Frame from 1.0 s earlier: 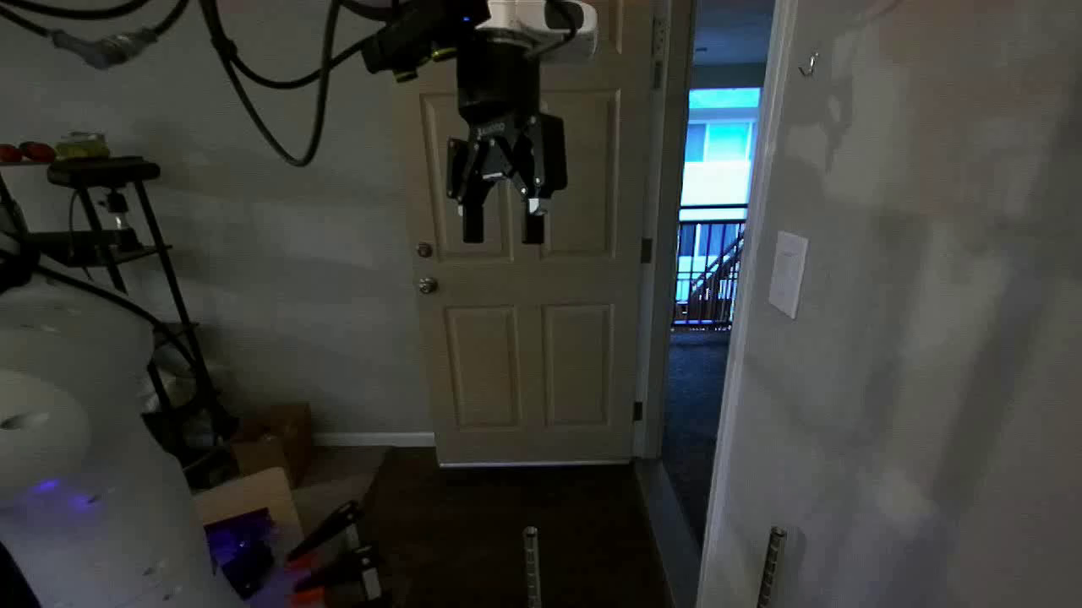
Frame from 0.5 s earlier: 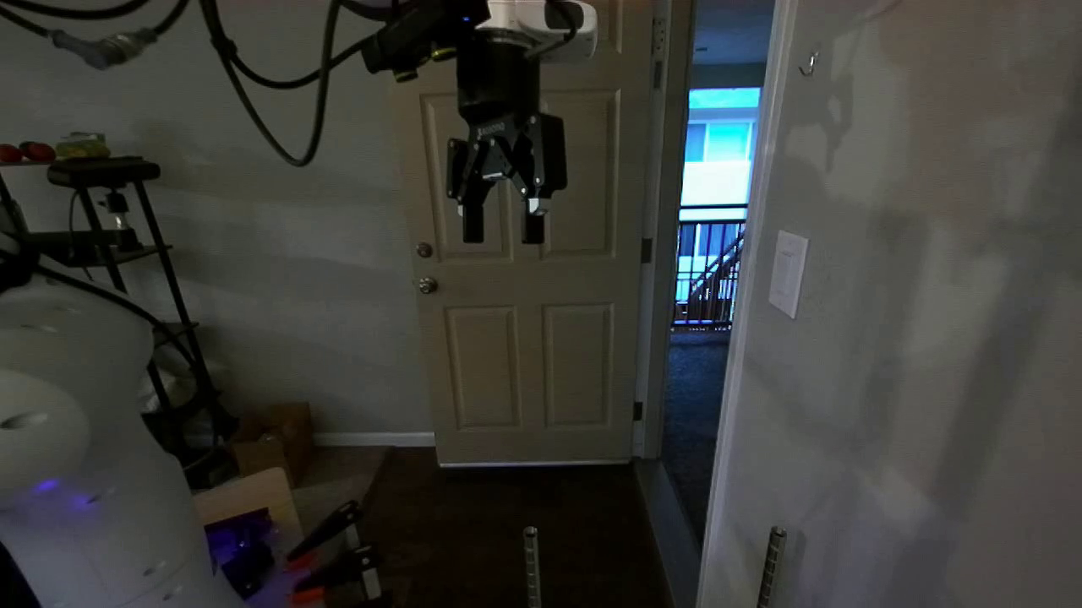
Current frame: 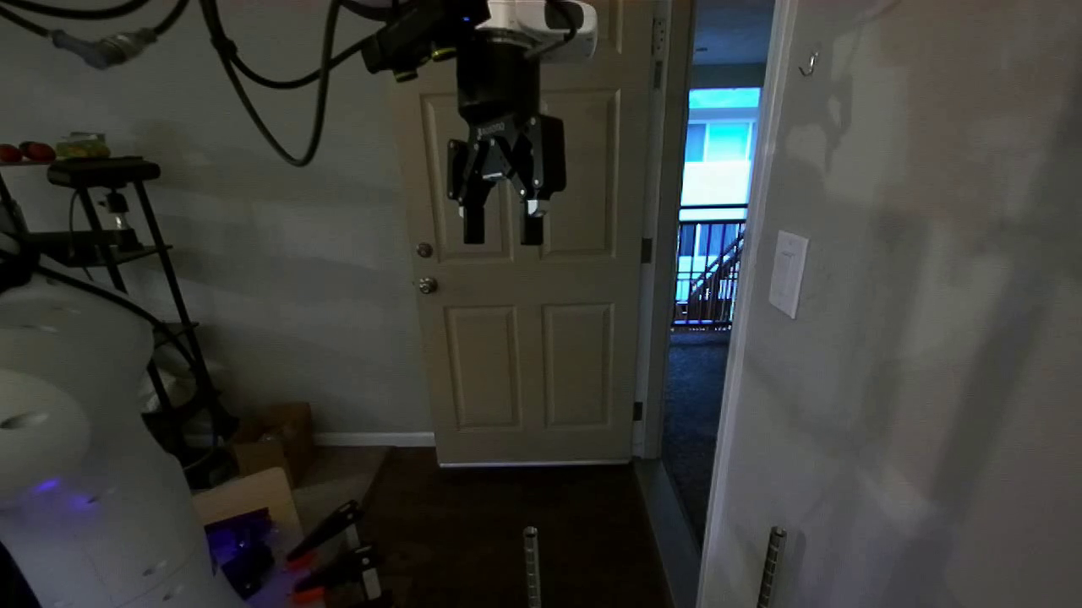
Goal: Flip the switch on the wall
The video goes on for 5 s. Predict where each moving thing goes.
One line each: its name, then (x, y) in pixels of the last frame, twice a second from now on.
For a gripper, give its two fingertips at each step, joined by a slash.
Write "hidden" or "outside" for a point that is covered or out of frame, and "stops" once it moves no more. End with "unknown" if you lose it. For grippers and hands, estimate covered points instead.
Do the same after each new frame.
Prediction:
gripper: (531, 244)/(478, 245) (540, 268)/(512, 265) (583, 294)/(582, 293) (645, 290)/(642, 289) (695, 273)/(693, 274) (722, 263)/(719, 263) (752, 270)/(749, 270) (778, 258)/(775, 258) (789, 272)/(787, 272) (772, 280)/(769, 280) (752, 275)/(750, 275)

